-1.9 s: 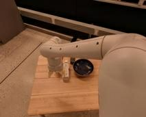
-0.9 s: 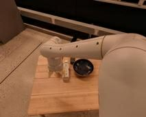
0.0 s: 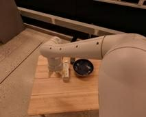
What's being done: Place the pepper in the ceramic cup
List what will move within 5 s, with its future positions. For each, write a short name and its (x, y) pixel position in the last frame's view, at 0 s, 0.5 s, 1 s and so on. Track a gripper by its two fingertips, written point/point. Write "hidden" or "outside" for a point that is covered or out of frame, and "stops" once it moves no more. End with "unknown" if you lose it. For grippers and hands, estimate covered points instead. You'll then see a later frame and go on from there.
robot's right gripper: (51, 77)/(65, 75) (52, 74)/(66, 74) (60, 65)/(72, 65) (61, 61)/(73, 59) (61, 60)/(73, 57) (58, 53)/(69, 49) (59, 52)/(69, 49) (61, 52)/(71, 48) (59, 54)/(69, 51) (58, 54)/(68, 52) (56, 54)/(66, 52)

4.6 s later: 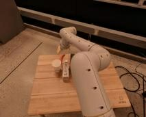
red chili pepper: (62, 59) (62, 59) (62, 59) (62, 59) (62, 59) (61, 58) (61, 56) (60, 53) (59, 51) (59, 52) (58, 53)
robot's right gripper: (58, 54)/(68, 52) (56, 54)/(65, 52) (55, 56)/(64, 54) (55, 61)/(64, 58) (58, 62)/(63, 60) (59, 61)/(61, 60) (60, 57)/(62, 57) (59, 53)/(62, 52) (59, 52)/(61, 52) (61, 53)/(64, 53) (60, 55)/(63, 54)

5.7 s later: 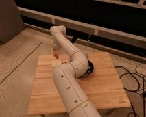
red chili pepper: (56, 55) (54, 54) (52, 53) (51, 53) (51, 54) (52, 56) (53, 57) (53, 59) (54, 60) stops
robot's right gripper: (55, 55)/(58, 55) (52, 53)/(55, 52) (49, 53)/(52, 52) (50, 54)/(53, 53) (52, 55)/(55, 54) (52, 56)/(55, 55) (51, 58)/(54, 57) (52, 59)/(55, 58) (52, 60)/(55, 58) stops

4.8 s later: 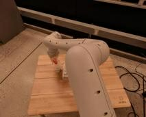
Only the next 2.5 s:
red chili pepper: (55, 61) (54, 61) (55, 62) (54, 64) (57, 63) (58, 62)
robot's right gripper: (53, 61)/(56, 59) (52, 62)/(55, 60) (53, 63)/(56, 61) (49, 66)/(59, 61) (50, 66)/(60, 60) (50, 64)/(60, 59)

